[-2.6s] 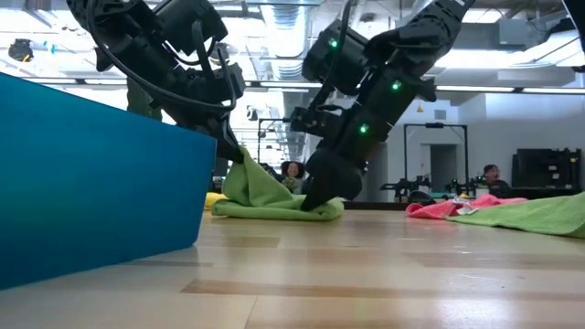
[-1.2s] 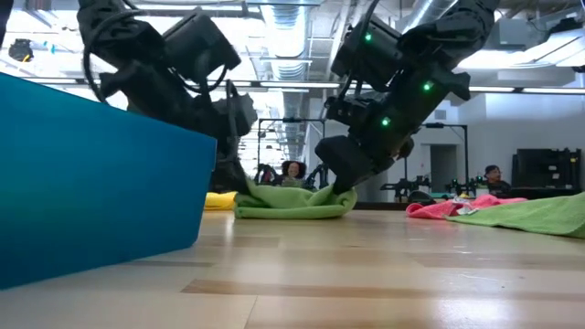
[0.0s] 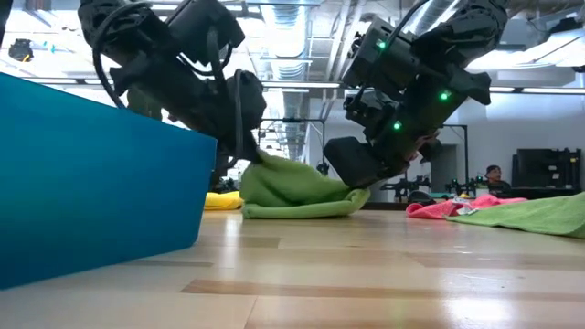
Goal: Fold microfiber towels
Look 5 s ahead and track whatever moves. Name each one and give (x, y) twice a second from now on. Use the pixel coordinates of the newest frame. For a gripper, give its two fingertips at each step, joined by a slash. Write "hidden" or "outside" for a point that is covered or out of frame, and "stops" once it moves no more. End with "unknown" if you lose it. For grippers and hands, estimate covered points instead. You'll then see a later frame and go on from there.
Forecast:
green microfiber towel: (298, 190) (301, 198) (301, 197) (304, 200) (307, 203) stops
robot's left gripper: (262, 160)/(262, 160) (253, 192)/(253, 192) (267, 142)/(267, 142) (260, 196)/(260, 196) (262, 200)/(262, 200) (265, 203)/(261, 207) (266, 194)/(258, 203) (277, 172)/(277, 172) (264, 201)/(264, 201) (271, 188)/(263, 196) (276, 182)/(263, 195)
robot's right gripper: (353, 188)/(355, 188) (354, 189)/(356, 188) (354, 188)/(355, 188) (356, 192)/(358, 191) (360, 194)/(363, 193) (363, 198)/(365, 197) (364, 200)/(366, 199) (366, 203)/(368, 202) (369, 206)/(371, 205) (369, 207)/(371, 205) (336, 173)/(341, 170)

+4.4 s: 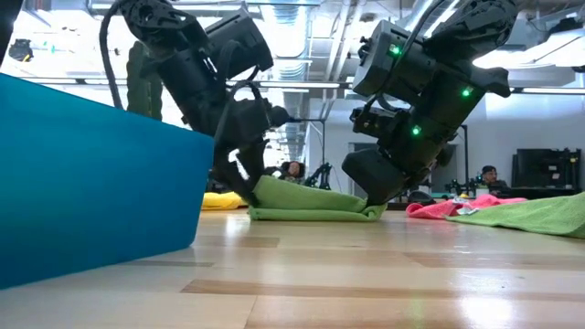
robot's left gripper: (266, 195)/(257, 203) (275, 183)/(264, 194) (276, 177)/(259, 196) (277, 173)/(261, 191) (277, 160)/(260, 178) (263, 149)/(245, 164) (271, 154)/(253, 168) (266, 168)/(259, 174) (262, 176)/(259, 176) (261, 188)/(259, 187) (279, 177)/(279, 177)
robot's right gripper: (369, 207)/(371, 205) (356, 188)/(361, 185) (285, 170)/(294, 165) (279, 193)/(286, 186) (282, 203)/(287, 198) (283, 219)/(288, 214) stops

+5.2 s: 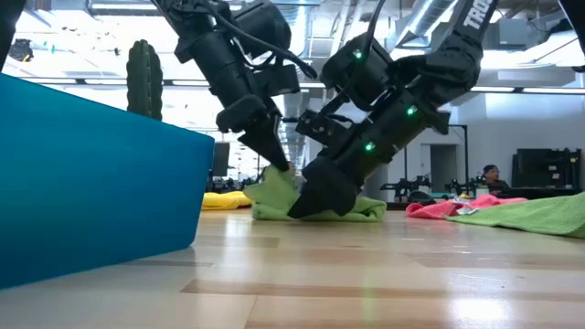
green microfiber towel: (311, 200) (313, 196) (313, 188) (313, 192) (310, 194) (310, 195) (314, 196) (319, 197) (306, 170) (288, 136) (272, 108)
robot's left gripper: (286, 168)/(286, 168) (297, 158)/(297, 158) (301, 140)/(301, 140) (290, 161)/(290, 161) (271, 182)/(271, 182) (264, 186)/(262, 187) (267, 211)/(253, 222) (270, 213)/(262, 221) (281, 174)/(281, 174) (305, 55)/(305, 55) (295, 38)/(295, 38)
robot's right gripper: (291, 214)/(296, 209) (301, 187)/(306, 182) (312, 188)/(316, 183) (326, 178)/(333, 173) (326, 179)/(331, 173) (319, 186)/(329, 175) (319, 191)/(330, 175) (325, 171)/(334, 157) (369, 153)/(371, 140) (350, 144)/(351, 132) (333, 145)/(334, 136)

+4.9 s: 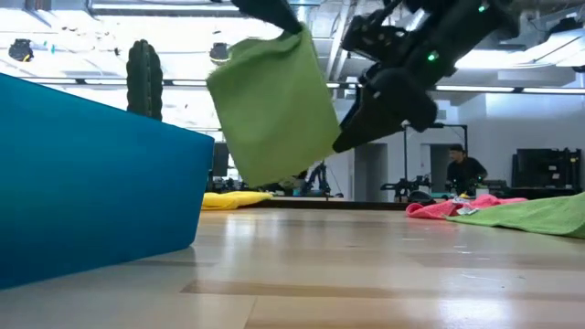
green microfiber towel: (272, 107) (271, 116) (267, 112) (258, 115) (257, 114) (254, 102) (260, 100) (272, 107) (298, 136) (324, 153) (332, 151)
robot's left gripper: (300, 32)/(300, 32) (285, 42)/(285, 42) (275, 40)/(275, 40) (265, 47)/(265, 47) (265, 45)/(265, 45) (266, 35)/(266, 35) (263, 25)/(263, 25) (263, 26)/(263, 26) (273, 84)/(273, 84) (264, 132)/(264, 132) (283, 101)/(283, 101)
robot's right gripper: (335, 148)/(334, 139) (313, 122)/(317, 114) (312, 102)/(316, 95) (331, 128)/(332, 120) (308, 109)/(310, 106) (303, 138)/(304, 135) (320, 133)/(324, 129) (329, 137)/(329, 137) (362, 131)/(363, 130) (379, 146)/(379, 146) (385, 113)/(385, 112)

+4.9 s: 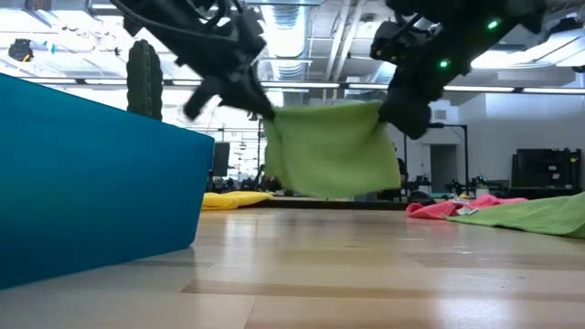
green microfiber towel: (331, 151) (335, 150) (337, 154) (358, 163) (371, 171) (371, 176) (373, 178) (376, 178) (383, 179) (395, 180) (374, 176)
robot's left gripper: (273, 116)/(273, 116) (287, 100)/(287, 100) (279, 123)/(279, 123) (278, 120)/(275, 126) (279, 109)/(275, 123) (278, 121)/(274, 128) (302, 92)/(299, 88) (335, 128)/(339, 125) (370, 148)/(376, 140) (407, 164)/(422, 159) (371, 157)/(377, 157)
robot's right gripper: (381, 117)/(382, 117) (388, 120)/(389, 119) (377, 121)/(378, 120) (383, 119)/(383, 118) (393, 105)/(394, 104) (386, 123)/(386, 122) (397, 131)/(398, 129) (393, 136)/(395, 133) (380, 132)/(382, 128) (365, 128)/(368, 124) (344, 98)/(347, 93)

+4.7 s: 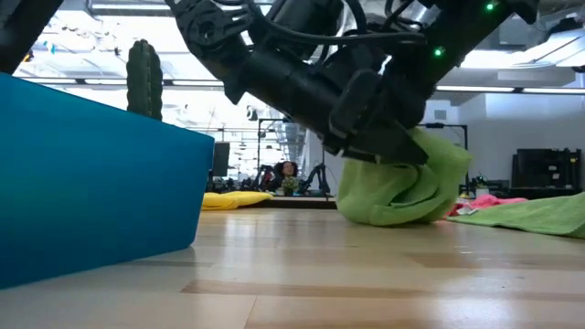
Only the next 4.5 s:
green microfiber towel: (400, 180) (356, 174) (313, 168) (349, 200) (369, 202) (377, 207) (371, 192) (366, 177) (322, 144) (310, 158)
robot's left gripper: (406, 162)/(422, 160) (334, 137)/(332, 134) (298, 118)/(295, 114) (308, 167)/(304, 176) (304, 130)/(302, 133) (291, 98)/(289, 95) (283, 104)/(280, 101) (269, 113)/(264, 111) (242, 73)/(237, 63) (224, 40)/(223, 22)
robot's right gripper: (364, 123)/(367, 119) (314, 83)/(318, 81) (327, 130)/(331, 130) (397, 201)/(399, 196) (446, 182)/(445, 176) (421, 165)/(434, 168) (412, 217)/(422, 216) (397, 162)/(397, 162) (318, 77)/(319, 78) (306, 85)/(307, 86)

